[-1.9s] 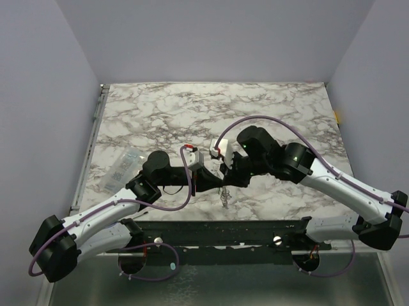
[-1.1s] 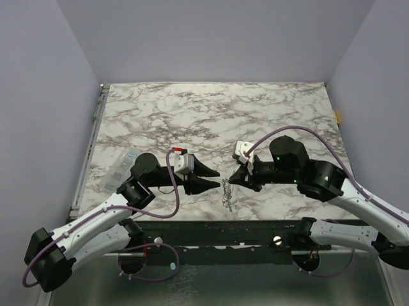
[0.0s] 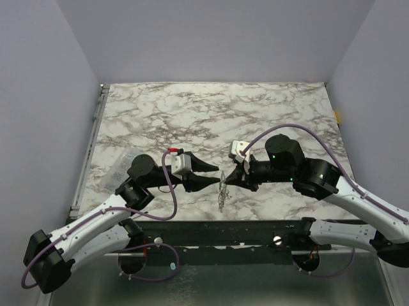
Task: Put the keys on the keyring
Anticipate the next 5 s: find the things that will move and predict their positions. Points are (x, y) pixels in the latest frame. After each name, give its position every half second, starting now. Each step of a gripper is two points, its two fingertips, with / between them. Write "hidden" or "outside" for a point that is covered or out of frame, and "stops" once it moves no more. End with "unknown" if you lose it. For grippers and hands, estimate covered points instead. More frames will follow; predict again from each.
metal keyring plate with rings: (222, 191) (224, 191) (230, 187) (233, 183) (227, 184) (217, 186) (220, 190) (213, 186) (213, 187) (212, 190) (210, 192)
key with blue tag: (221, 209) (226, 206) (237, 200) (241, 199) (227, 204) (205, 209) (218, 208) (210, 200) (207, 199) (204, 205) (204, 211)
key with green tag: hidden hidden (224, 175) (221, 175) (218, 173) (215, 171) (216, 176) stops
robot's left gripper: (219, 169)/(220, 179) (221, 177)/(222, 179) (222, 177)/(222, 177) (223, 175)/(223, 179) (223, 175)/(223, 180) (217, 168)/(217, 169) (204, 159)/(207, 168) (208, 170)/(209, 179) (211, 175)/(211, 181) (212, 175)/(213, 181) (213, 178)/(213, 178)
robot's right gripper: (226, 180)/(226, 180) (225, 178)/(225, 178) (227, 174)/(227, 173) (225, 166)/(225, 166) (216, 159)/(216, 159) (220, 165)/(220, 165) (219, 174)/(219, 173) (218, 175)/(218, 175) stops

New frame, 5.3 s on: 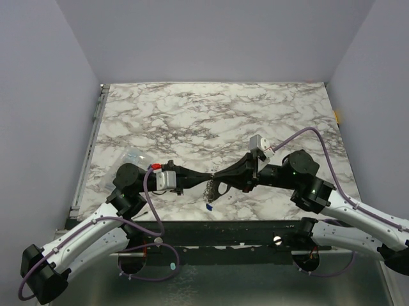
metal keyring plate with rings: (215, 189) (216, 184) (216, 178) (215, 175) (213, 172) (209, 176) (208, 180) (210, 175) (206, 187) (208, 185) (205, 177)
key with blue tag: (209, 207) (210, 203) (211, 200) (219, 195) (216, 189) (199, 193) (207, 194) (223, 184) (216, 196) (218, 195) hidden
key with green tag: hidden hidden hidden hidden hidden hidden hidden (205, 170) (205, 182) (207, 179) (207, 169)
robot's left gripper: (213, 177)/(213, 177) (212, 168)/(212, 168) (212, 162)/(212, 162) (211, 155)/(211, 155) (211, 156)/(211, 156) (208, 159)/(208, 159) (207, 164)/(207, 164) (205, 170)/(205, 170) (205, 177)/(205, 178) (207, 175)/(207, 175) (206, 155)/(206, 155)
robot's right gripper: (213, 175)/(213, 175) (212, 160)/(212, 160) (210, 154)/(210, 154) (204, 154)/(204, 154) (208, 157)/(208, 157) (209, 159)/(209, 159) (207, 161)/(209, 159) (208, 156)/(218, 148) (209, 163)/(221, 153) (216, 180)/(223, 170) (211, 176)/(218, 166)

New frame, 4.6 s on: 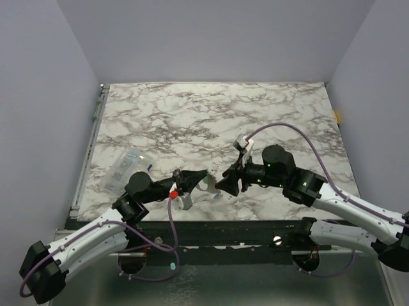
metal keyring plate with rings: (207, 184) (205, 175) (205, 169) (208, 169) (210, 169) (210, 167) (209, 169) (207, 171) (204, 170) (202, 168) (203, 172)
key with blue tag: (217, 196) hidden hidden hidden (213, 178) hidden (220, 180) hidden hidden hidden hidden
key with green tag: (207, 176) (207, 167) (207, 160) (208, 157) (209, 155) (213, 150) (216, 153) (213, 164) (211, 174) (213, 179) (216, 176)
robot's left gripper: (207, 172)/(207, 172) (206, 153)/(206, 153) (206, 152)/(206, 152) (206, 151)/(206, 151) (206, 151)/(206, 151) (192, 139)/(210, 158) (190, 140)/(208, 162) (205, 153)/(215, 179) (210, 165)/(210, 166) (204, 169)/(204, 169) (199, 162)/(205, 177)
robot's right gripper: (215, 185)/(222, 174) (209, 173)/(216, 162) (201, 167)/(209, 159) (202, 158)/(207, 155) (203, 157)/(203, 156) (210, 154)/(211, 154) (214, 161)/(214, 161) (211, 179)/(211, 179) (209, 185)/(209, 184) (215, 191)/(215, 191) (216, 189)/(216, 189)

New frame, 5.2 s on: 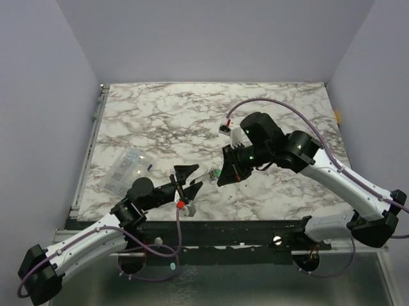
metal keyring plate with rings: (204, 176) (224, 165) (210, 155) (184, 125) (189, 164) (189, 165) (199, 180) stops
key with blue tag: hidden (224, 175) hidden hidden (167, 161) (167, 163) (187, 163) stops
key with green tag: (217, 173) (228, 151) (217, 140) (187, 115) (189, 148) (201, 152) (224, 189) stops
robot's left gripper: (199, 166)/(203, 182) (189, 158)/(194, 173) (177, 147)/(186, 161) (169, 141)/(180, 154) (165, 139)/(177, 151) (165, 139)/(178, 151) (170, 141)/(181, 153) (173, 142)/(184, 155) (184, 145)/(200, 163) (163, 137)/(186, 143) (133, 146)/(155, 146)
robot's right gripper: (219, 183)/(219, 183) (233, 155)/(233, 155) (219, 145)/(220, 145) (187, 125)/(188, 125) (191, 155)/(191, 155) (206, 159)/(206, 159) (225, 190)/(242, 184) (224, 172)/(241, 166) (236, 152)/(257, 148) (258, 148)/(278, 148) (258, 147)/(278, 150)

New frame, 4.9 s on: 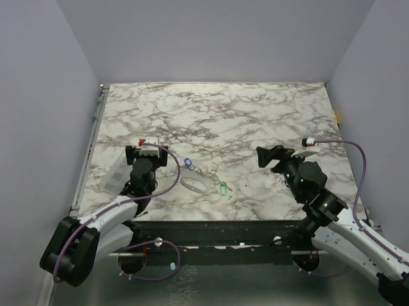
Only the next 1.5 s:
robot's left gripper: (136, 146)/(159, 146) (132, 148)/(153, 147) (129, 143)/(150, 141) (129, 142)/(150, 139)
robot's right gripper: (259, 146)/(279, 149) (256, 149)/(275, 152) (254, 149)/(272, 151) (252, 151)/(271, 153)

